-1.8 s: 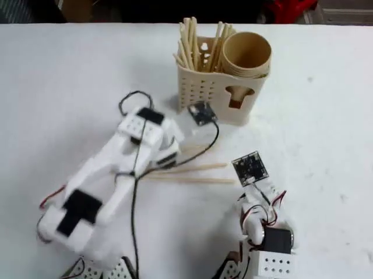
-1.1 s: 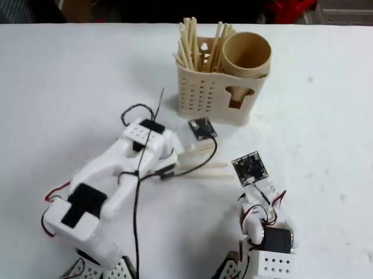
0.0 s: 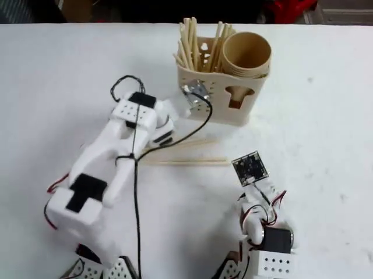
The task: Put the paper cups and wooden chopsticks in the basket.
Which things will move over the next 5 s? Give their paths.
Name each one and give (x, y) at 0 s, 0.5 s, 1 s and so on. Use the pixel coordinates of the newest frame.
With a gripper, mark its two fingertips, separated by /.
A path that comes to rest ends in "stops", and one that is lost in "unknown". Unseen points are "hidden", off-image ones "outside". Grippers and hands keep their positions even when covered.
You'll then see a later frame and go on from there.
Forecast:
wooden chopstick: (148, 146) (148, 146) (148, 145) (149, 141) (150, 126) (163, 81) (188, 35) (189, 50) hidden (186, 65) (186, 65)
left gripper: (157, 137)/(163, 146) (159, 138)/(164, 147) (160, 134)/(165, 145) (159, 135)/(162, 140) (159, 119)/(162, 123) (171, 66)/(176, 70) (186, 28)/(192, 31) (189, 31)/(202, 37) (181, 57)/(195, 66) (175, 117)/(183, 130) (173, 140)/(178, 154)

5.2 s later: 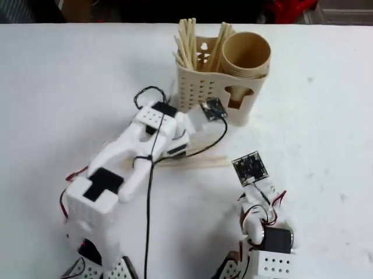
wooden chopstick: (168, 151) (164, 149) (163, 145) (166, 109) (181, 52) (185, 83) (174, 145) (170, 151) (170, 151) (168, 150) (166, 150)
wooden chopstick: (167, 156) (164, 153) (163, 149) (166, 112) (182, 53) (185, 86) (172, 152) (166, 161) stops
left gripper: (172, 143)/(177, 158) (172, 145)/(175, 152) (169, 141)/(172, 147) (171, 100)/(176, 105) (191, 34)/(196, 37) (192, 69)/(197, 73) (177, 142)/(180, 149) (174, 149)/(177, 157) (173, 148)/(177, 159) (174, 146)/(177, 152) (175, 145)/(177, 151)

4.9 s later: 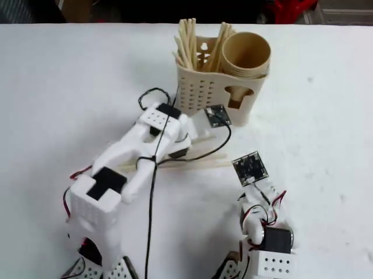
wooden chopstick: (167, 151) (166, 145) (180, 63) (182, 65) (184, 67) (186, 69) (186, 69) (186, 69) (186, 69) (186, 69) hidden
wooden chopstick: (182, 167) (182, 167) (182, 167) (182, 167) (182, 167) (182, 167) (181, 167) (180, 166) (173, 155) (171, 142) (178, 59)
wooden chopstick: (176, 163) (176, 163) (176, 163) (176, 163) (176, 163) (176, 163) (176, 163) (176, 163) (173, 151) stops
left gripper: (175, 146)/(178, 152) (173, 140)/(176, 146) (189, 49)/(194, 53) (185, 54)/(193, 60) (181, 58)/(192, 66) (178, 63)/(192, 73) (177, 107)/(187, 120) (177, 151)/(183, 168) (177, 148)/(180, 156) (176, 137)/(179, 142) (187, 40)/(192, 44)

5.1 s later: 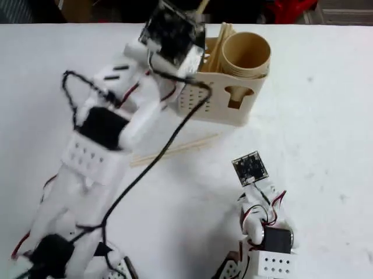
wooden chopstick: (180, 42) (198, 36) (200, 42) hidden (188, 67) (188, 67) (188, 67) (188, 67) (188, 67) hidden hidden
wooden chopstick: (165, 156) (165, 156) (165, 156) (165, 156) (165, 156) (165, 154) (164, 149) (163, 144) (176, 103) (196, 54) (199, 40)
left gripper: (189, 21)/(195, 24) (206, 14)/(211, 17) (208, 17)/(219, 23) (193, 60)/(207, 70) (178, 133)/(185, 146) (173, 145)/(178, 159) (171, 142)/(176, 153) (170, 138)/(174, 145) (183, 92)/(187, 96) (209, 30)/(214, 34) (212, 9)/(221, 14)

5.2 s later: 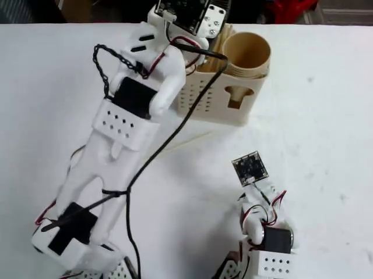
wooden chopstick: (196, 44) hidden (189, 63) stops
wooden chopstick: (168, 150) (168, 150) (168, 150) (168, 149) (168, 148) (165, 142) stops
left gripper: (207, 12)/(219, 17) (188, 84)/(198, 95) (183, 143)/(189, 158) (181, 142)/(186, 159) (179, 140)/(184, 156) (174, 135)/(182, 153) (173, 135)/(178, 146) (167, 137)/(172, 145) (165, 138)/(170, 149) (167, 139)/(172, 151) (166, 139)/(169, 145)

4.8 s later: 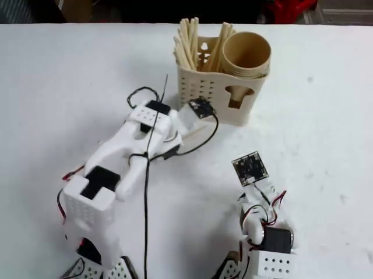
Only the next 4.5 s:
wooden chopstick: (165, 145) (161, 139) (182, 79) (196, 40) (203, 47) (202, 54) (202, 55) stops
left gripper: (168, 141)/(171, 149) (163, 135)/(167, 140) (185, 70)/(190, 74) (202, 22)/(208, 26) (208, 19)/(219, 23) (189, 37)/(203, 42) (155, 83)/(164, 87) (127, 120)/(134, 123) stops
right gripper: (249, 195)/(242, 198) (249, 195)/(242, 198) (249, 195)/(242, 198) (249, 195)/(242, 198) (249, 195)/(242, 198) (257, 180)/(249, 183) (277, 142)/(264, 144) (291, 106)/(274, 108) (279, 79)/(262, 79) (272, 64)/(258, 63)

